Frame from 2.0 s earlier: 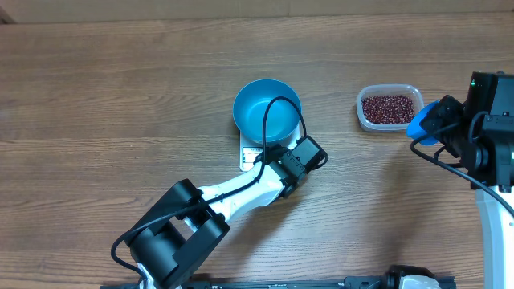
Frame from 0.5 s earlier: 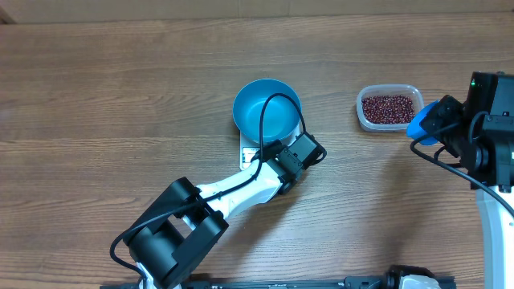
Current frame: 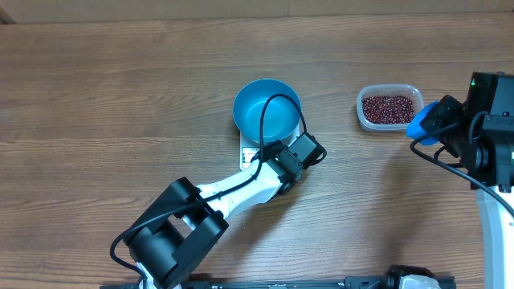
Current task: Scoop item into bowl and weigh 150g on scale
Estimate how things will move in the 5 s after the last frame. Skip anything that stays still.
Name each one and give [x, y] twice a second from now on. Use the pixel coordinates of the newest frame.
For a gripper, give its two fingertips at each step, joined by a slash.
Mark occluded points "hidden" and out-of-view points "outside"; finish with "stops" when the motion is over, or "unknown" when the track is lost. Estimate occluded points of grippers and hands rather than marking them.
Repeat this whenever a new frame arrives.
robot's left gripper: [276, 156]/[276, 156] [276, 155]/[276, 155] [276, 155]/[276, 155] [277, 154]/[277, 154] [273, 157]/[274, 157] [282, 159]/[282, 159] [251, 123]/[287, 153] [208, 133]/[251, 154] [206, 130]/[250, 149] stops

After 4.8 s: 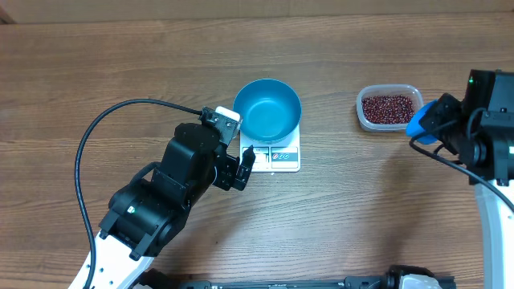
blue measuring scoop: [426, 123] [428, 119] [425, 105] [421, 102] [406, 103] hidden hidden hidden hidden hidden hidden
robot's right gripper: [437, 116]/[437, 116] [432, 110]/[432, 110] [422, 91]/[422, 91] [417, 92]/[417, 92] [395, 94]/[395, 94] [402, 98]/[402, 98] [385, 98]/[385, 98] [390, 96]/[390, 96] [398, 96]/[398, 96] [394, 101]/[394, 101] [386, 106]/[386, 106]

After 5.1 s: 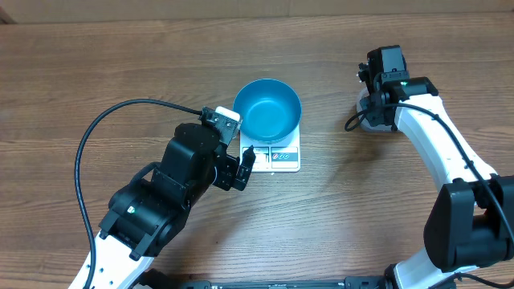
blue measuring scoop: hidden hidden [386, 109] [386, 109] [386, 108] [388, 108] [389, 108] [403, 106] [407, 100] [402, 92] [383, 82]
robot's right gripper: [386, 107]/[386, 107] [375, 110]/[375, 110] [376, 110]/[376, 110] [385, 108]/[385, 108] [385, 111]/[385, 111] [391, 111]/[391, 111] [396, 110]/[396, 110] [414, 109]/[414, 109] [423, 110]/[423, 110] [419, 103]/[419, 103] [416, 89]/[416, 89]

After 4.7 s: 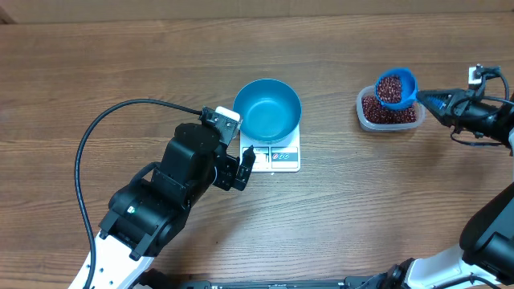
blue measuring scoop: [400, 89] [372, 77] [344, 66] [314, 57] [285, 64] [285, 76] [284, 83] [281, 97] [281, 103] [280, 96] [277, 90]
robot's right gripper: [418, 96]/[418, 96] [416, 88]/[416, 88] [390, 79]/[390, 79] [327, 61]/[327, 61] [303, 65]/[303, 65] [303, 78]/[303, 78] [304, 83]/[304, 83] [288, 90]/[288, 90] [288, 89]/[288, 89] [288, 84]/[288, 84] [285, 82]/[285, 82]

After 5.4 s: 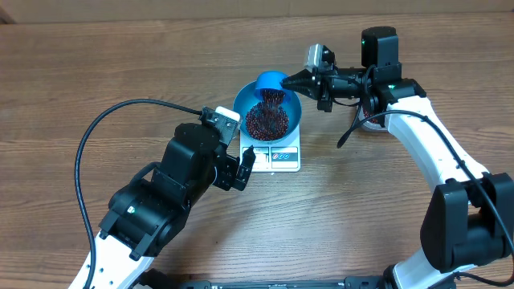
blue measuring scoop: [275, 86] [274, 75] [271, 75] [313, 63] [354, 51] [380, 69] [398, 105] [393, 106] [392, 106] [399, 100] [400, 103]
robot's right gripper: [284, 82]/[284, 82] [283, 74]/[283, 74] [283, 72]/[283, 72] [290, 36]/[290, 36] [374, 21]/[374, 21] [417, 56]/[417, 56] [409, 88]/[409, 88] [399, 99]/[400, 100] [399, 102]/[399, 102] [406, 95]/[406, 95] [394, 98]/[394, 98]

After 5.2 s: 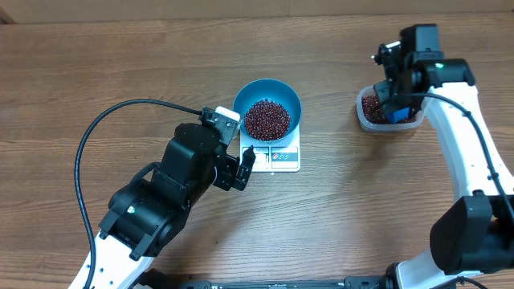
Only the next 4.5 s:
blue measuring scoop: [398, 108] [400, 107] [401, 108] [392, 108] [388, 108] [383, 106] [383, 105] [395, 104] [410, 102] [406, 100]
robot's right gripper: [391, 96]/[391, 96] [398, 93]/[398, 93] [393, 100]/[393, 100] [377, 104]/[377, 104] [377, 103]/[377, 103] [380, 100]/[380, 100] [387, 99]/[387, 99] [399, 100]/[399, 100] [426, 97]/[426, 97] [426, 95]/[426, 95]

